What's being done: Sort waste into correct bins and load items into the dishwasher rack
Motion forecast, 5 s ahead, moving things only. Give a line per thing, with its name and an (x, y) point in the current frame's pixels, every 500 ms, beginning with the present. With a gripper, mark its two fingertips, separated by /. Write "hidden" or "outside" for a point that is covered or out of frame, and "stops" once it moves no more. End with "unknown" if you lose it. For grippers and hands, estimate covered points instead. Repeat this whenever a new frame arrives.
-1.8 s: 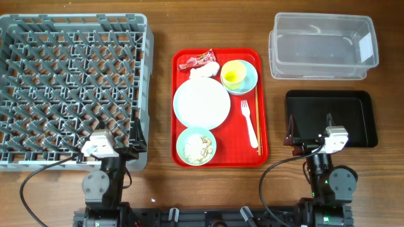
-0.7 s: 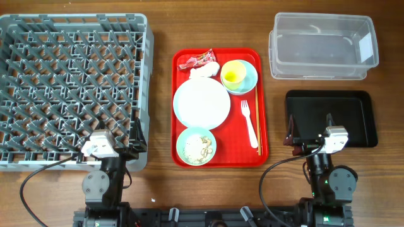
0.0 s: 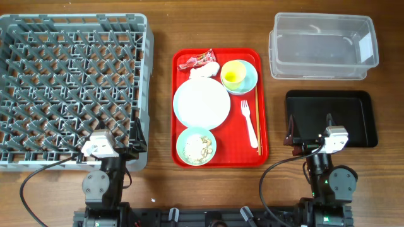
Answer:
robot's left gripper: (104, 121)/(135, 118) (112, 120)/(142, 120) (125, 121)/(150, 122) (127, 121)/(152, 123) (126, 119)/(151, 122) (124, 105)/(151, 106) (125, 99)/(153, 101) (133, 99)/(160, 107) (156, 94)/(182, 95) (162, 93)/(186, 86) (149, 81)/(182, 74)

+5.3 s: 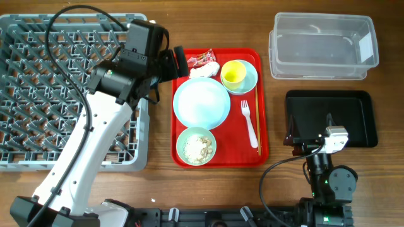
robot's left gripper: (150, 66)/(183, 58) (164, 47)/(197, 46) (167, 37)/(200, 39) (177, 40)/(205, 39) (178, 58)/(202, 56) (179, 79)/(207, 75) (79, 85)/(106, 59) (57, 101)/(80, 70) stops
robot's right gripper: (293, 115)/(327, 114) (293, 115)/(327, 114) (293, 115)/(327, 114) (293, 115)/(327, 114) (293, 115)/(327, 114) (293, 115)/(327, 114) (293, 115)/(327, 114) (292, 113)/(321, 109) (296, 115)/(299, 111) (214, 130)/(233, 122) (165, 153)/(190, 133)

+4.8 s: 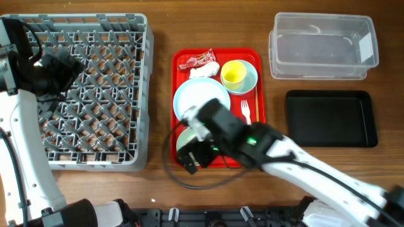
light green bowl: (196, 146) (196, 146) (196, 146) (196, 146) (212, 132) (228, 118) (267, 100) (325, 90) (332, 102) (347, 100) (342, 98)
rice and food scraps: hidden hidden hidden hidden hidden hidden hidden (328, 95) (334, 108) (343, 124) (337, 126)
robot's right gripper: (176, 159)/(199, 139) (162, 152)/(186, 133) (167, 163)/(182, 149) (187, 161)/(193, 153) (192, 158)/(192, 158) (194, 147)/(194, 147) (253, 92)/(254, 92) (312, 80)/(313, 80) (330, 90)/(330, 90) (350, 90)/(350, 90) (348, 88)/(348, 88)

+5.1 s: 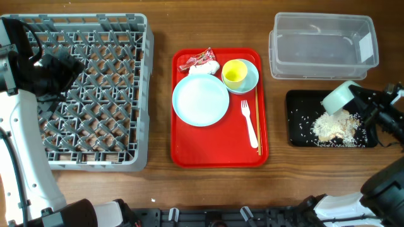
light green bowl: (342, 98) (343, 92) (340, 95) (337, 99) (332, 99) (285, 99) (226, 126) (211, 140) (208, 148) (208, 146) (207, 144)
robot's right gripper: (350, 87)/(350, 87) (355, 82)/(355, 82) (352, 84)/(352, 84) (351, 85)/(351, 85) (345, 88)/(345, 88) (280, 88)/(281, 88) (202, 130)/(202, 130) (188, 142)/(197, 141) (195, 105)/(225, 103) (327, 62)/(358, 84) (334, 67)/(364, 90)

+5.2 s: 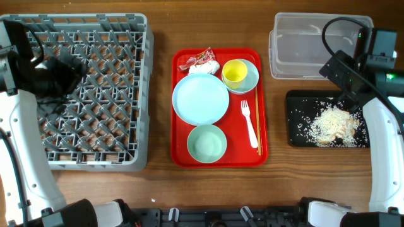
light green bowl: (207, 144) (207, 144) (207, 144) (207, 144) (207, 144) (208, 144) (210, 145) (217, 146) stops
robot's left gripper: (66, 103)/(88, 72) (171, 87)/(203, 79) (204, 116)/(225, 118) (212, 140)/(232, 142) (217, 146)/(227, 146) (225, 151)/(225, 151) (230, 143)/(230, 143) (224, 142)/(240, 143) (194, 127)/(227, 126) (85, 126)/(112, 98) (43, 150)/(54, 112)
robot's right gripper: (333, 67)/(363, 90) (333, 67)/(363, 89) (333, 67)/(363, 89) (333, 67)/(363, 89) (333, 67)/(363, 89) (333, 67)/(363, 89) (333, 67)/(363, 89) (333, 67)/(363, 89) (333, 67)/(363, 89) (334, 66)/(364, 88) (244, 63)/(269, 75)

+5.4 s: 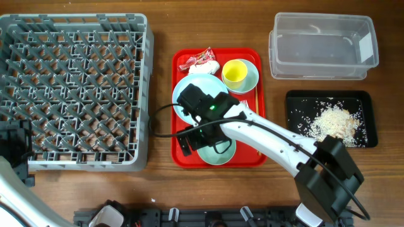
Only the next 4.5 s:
light green bowl: (217, 146) (209, 140) (202, 134) (175, 114) (89, 69) (50, 84) (59, 110) (80, 120) (92, 119) (92, 119)
robot's right gripper: (184, 150)/(213, 140) (185, 155)/(199, 148) (201, 151)/(202, 150) (166, 122)/(167, 122) (63, 73)/(63, 73) (45, 91)/(45, 91) (51, 122)/(51, 122) (73, 117)/(81, 116) (89, 71)/(104, 66) (168, 58)/(199, 62)

